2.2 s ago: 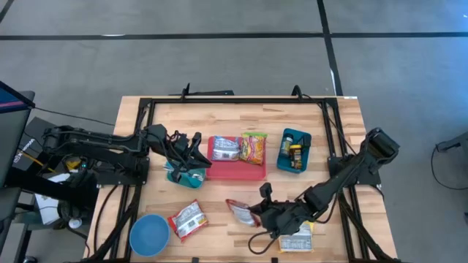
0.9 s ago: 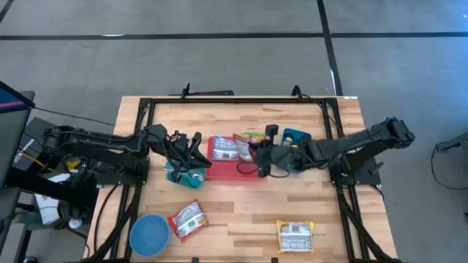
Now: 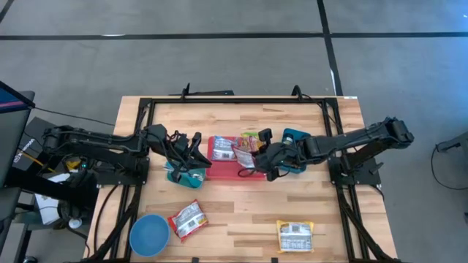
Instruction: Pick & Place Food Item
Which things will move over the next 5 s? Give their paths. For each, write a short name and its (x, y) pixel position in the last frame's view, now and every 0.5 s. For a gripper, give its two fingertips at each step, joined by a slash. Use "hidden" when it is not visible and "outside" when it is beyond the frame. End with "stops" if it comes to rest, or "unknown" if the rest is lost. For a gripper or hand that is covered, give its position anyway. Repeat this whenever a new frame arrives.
robot's right gripper: (251, 153)/(251, 153) (255, 150)/(255, 150) (254, 150)/(254, 150) (252, 152)/(252, 152) (254, 147)/(254, 147) (256, 145)/(255, 141) (262, 140)/(261, 136) (265, 138)/(265, 134) (269, 152)/(271, 149) (269, 164)/(271, 161) (270, 165)/(272, 162)

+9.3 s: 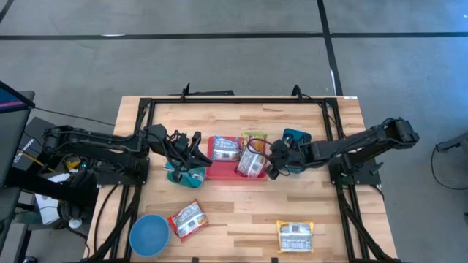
robot's right gripper: (267, 158)/(270, 155) (265, 161)/(271, 154) (263, 160)/(267, 155) (264, 154)/(265, 154) (261, 152)/(261, 152) (262, 148)/(262, 148) (261, 150)/(263, 147) (263, 149)/(265, 146) (268, 167)/(269, 163) (280, 203)/(280, 199) (302, 218)/(303, 215)

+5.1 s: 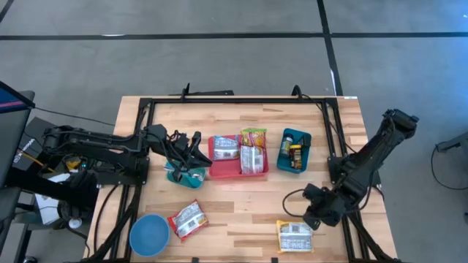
robot's right gripper: (305, 216)/(306, 213) (313, 212)/(316, 210) (314, 214)/(317, 212) (313, 224)/(316, 222) (313, 224)/(316, 222) (309, 230)/(317, 226) (305, 232)/(311, 229) (295, 224)/(300, 221) (292, 220)/(295, 217) (293, 219)/(295, 216) (291, 214)/(294, 211)

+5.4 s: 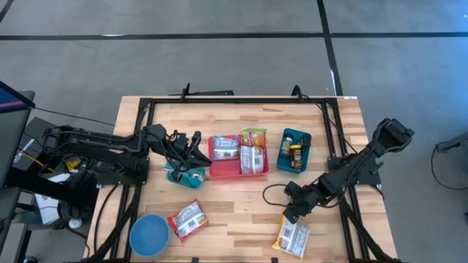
yellow snack packet: (292, 237) (292, 237) (292, 237) (292, 237) (291, 234) (289, 231) stops
robot's right gripper: (287, 213)/(289, 209) (287, 213)/(289, 210) (288, 216)/(290, 213) (288, 218)/(290, 215) (288, 216)/(288, 216) (284, 210)/(284, 210) (279, 207)/(279, 207) (278, 207)/(278, 207) (280, 206)/(282, 203) (280, 208)/(281, 203) (279, 210)/(280, 207)

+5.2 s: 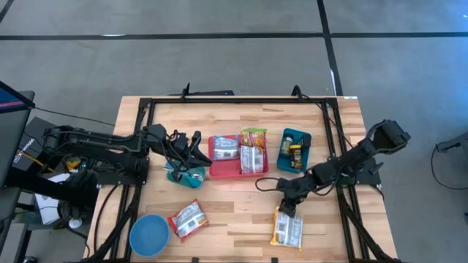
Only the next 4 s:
yellow snack packet: (287, 229) (288, 229) (288, 229) (288, 229) (288, 229) (285, 227) (282, 224) (277, 221) (268, 217)
robot's right gripper: (279, 211)/(280, 207) (279, 213)/(280, 210) (278, 212)/(279, 210) (278, 211)/(279, 209) (278, 212)/(279, 209) (279, 211)/(279, 210) (275, 208)/(275, 208) (268, 205)/(268, 205) (260, 201)/(260, 201)

